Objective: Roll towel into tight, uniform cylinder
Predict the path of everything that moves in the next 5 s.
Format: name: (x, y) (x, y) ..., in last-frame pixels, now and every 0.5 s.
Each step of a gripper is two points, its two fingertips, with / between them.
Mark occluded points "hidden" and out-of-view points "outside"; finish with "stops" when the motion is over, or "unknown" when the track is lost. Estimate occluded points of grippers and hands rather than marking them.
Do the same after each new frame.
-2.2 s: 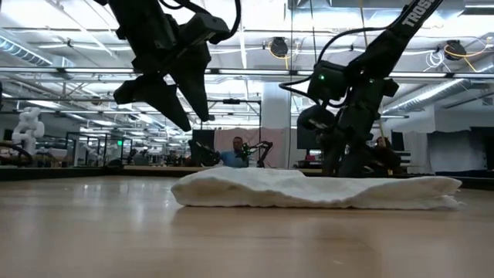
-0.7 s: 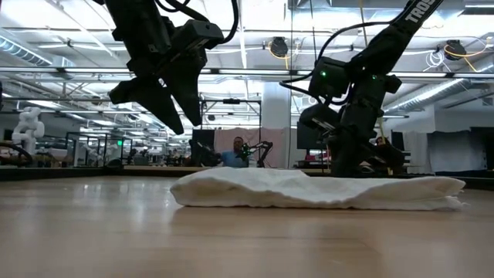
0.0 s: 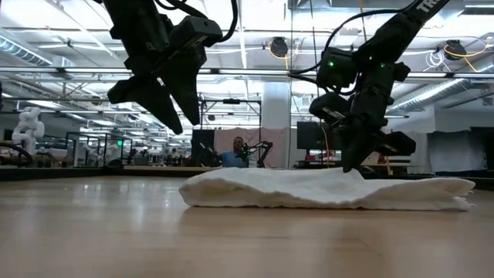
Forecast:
white striped towel: (320, 190) (326, 190) (350, 191) (355, 191) (355, 191) (356, 191) (356, 191) (349, 190) (341, 190) (332, 190) (334, 190)
robot's left gripper: (181, 132)/(197, 123) (181, 132)/(197, 123) (190, 133)/(205, 124) (252, 155)/(261, 150) (225, 206)/(238, 204) (195, 194)/(210, 189) (249, 182)/(254, 181) (250, 173)/(253, 171) (248, 180)/(251, 177) (230, 189)/(235, 186) (230, 190)/(236, 188)
robot's right gripper: (347, 172)/(347, 172) (352, 173)/(352, 173) (365, 171)/(365, 171) stops

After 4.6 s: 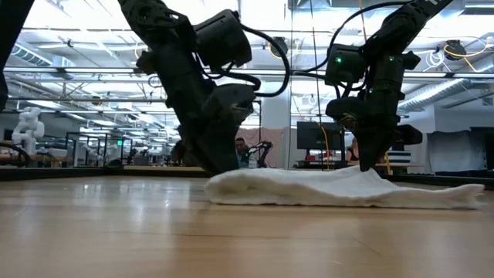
white striped towel: (330, 190) (335, 190) (347, 190) (360, 191) (362, 190) (361, 193) (361, 195) (361, 195) (361, 195) (364, 195) (367, 194)
robot's left gripper: (230, 185)/(235, 182) (230, 195)/(237, 193) (241, 195)/(241, 194) (231, 190)/(231, 190) (245, 159)/(255, 152) (226, 147)/(236, 138) (217, 142)/(228, 130) (221, 135)/(241, 105) (212, 134)/(230, 101) (216, 131)/(235, 97) (211, 141)/(230, 110)
robot's right gripper: (365, 171)/(365, 171) (364, 171)/(364, 171) (375, 169)/(375, 169) (370, 161)/(370, 161) (369, 158)/(369, 158) (381, 149)/(387, 151) (437, 119)/(451, 126) (477, 154)/outside outside outside outside

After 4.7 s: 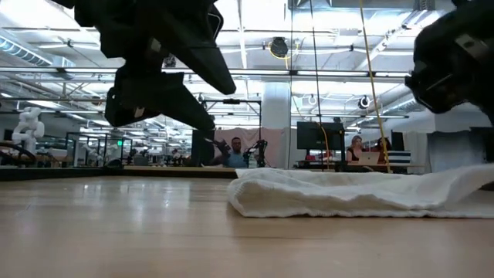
white striped towel: (366, 195) (367, 194) (368, 193) (368, 192) (366, 192) (354, 174) (342, 182) (337, 187) (334, 187) (330, 188) (321, 192)
robot's left gripper: (213, 126)/(232, 91) (231, 129)/(248, 93) (240, 139)/(248, 123) (256, 164)/(266, 154) (245, 197)/(250, 202) (226, 125)/(227, 124) (201, 170)/(201, 169) (203, 163)/(204, 162) (200, 165)/(201, 164) (192, 164)/(194, 162) (199, 154)/(201, 151)
robot's right gripper: outside outside outside outside outside outside (483, 149)/(484, 149) (471, 142)/(482, 150) (469, 134)/outside (447, 152)/(474, 172) (457, 152)/(485, 173)

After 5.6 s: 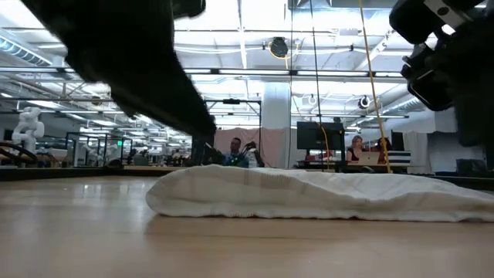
robot's left gripper: (210, 132)/(212, 127) (217, 149)/(219, 146) (223, 90)/(226, 80) (198, 93)/(203, 45) (194, 58)/(182, 8) (207, 146)/(197, 135) (233, 158)/(232, 156) (243, 103)/(243, 103) (230, 129)/(222, 121) (233, 172)/(231, 174) (229, 135)/(229, 134)
robot's right gripper: (475, 145)/outside (487, 135)/outside (434, 87)/(442, 106) (434, 76)/(432, 95) (390, 68)/(398, 86) (360, 79)/(373, 95) (359, 79)/(371, 96) (379, 73)/(389, 92) (421, 69)/(431, 94) (416, 55)/(426, 83) (433, 85)/(451, 110)

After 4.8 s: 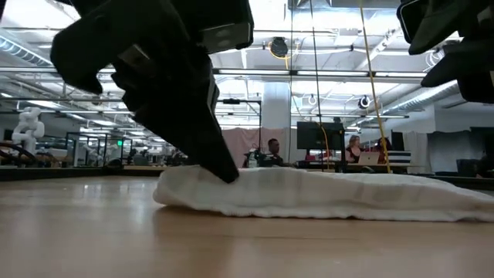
white striped towel: (318, 195) (309, 179) (305, 175) (302, 175) (299, 175) (296, 177) (293, 179) (295, 181) (293, 180) (290, 180) (291, 185)
robot's left gripper: (234, 170)/(234, 170) (226, 120)/(226, 120) (209, 118)/(209, 118) (212, 122)/(212, 122) (211, 123)/(211, 123) (207, 125)/(207, 124) (209, 123)/(209, 123) (205, 125)/(205, 124) (174, 123)/(173, 123) (168, 135)/(168, 135) (169, 138)/(165, 135)
robot's right gripper: (415, 56)/(426, 84) (460, 102)/(486, 133) (467, 147)/outside (449, 133)/(441, 154) (479, 189)/(451, 193) (471, 205)/(447, 203) (467, 216)/(440, 212) (456, 203)/(454, 203) (456, 177)/(455, 177) (455, 188)/(454, 188) (467, 207)/(463, 207)

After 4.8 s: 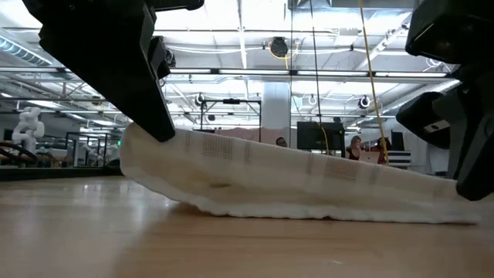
white striped towel: (290, 181) (291, 189) (293, 195) (293, 195) (293, 195) (293, 195) (293, 195) (293, 195) (290, 195) (286, 194) (286, 194)
robot's left gripper: (168, 136)/(167, 135) (93, 110)/(65, 85) (91, 121)/(76, 115) (204, 96)/(203, 91) (225, 130)/(229, 127) (215, 146)/(219, 144) (215, 173)/(227, 165) (224, 185)/(233, 179) (239, 174)/(239, 174) (230, 160)/(230, 160) (216, 159)/(225, 152)
robot's right gripper: (462, 194)/(460, 194) (469, 207)/(460, 207) outside/(491, 206) (492, 59)/(462, 99) (344, 58)/(351, 76) (315, 78)/(323, 93) (249, 92)/(253, 102) (244, 113)/(247, 118) (277, 166)/(281, 170) (290, 200)/(294, 204) (291, 201)/(295, 205)

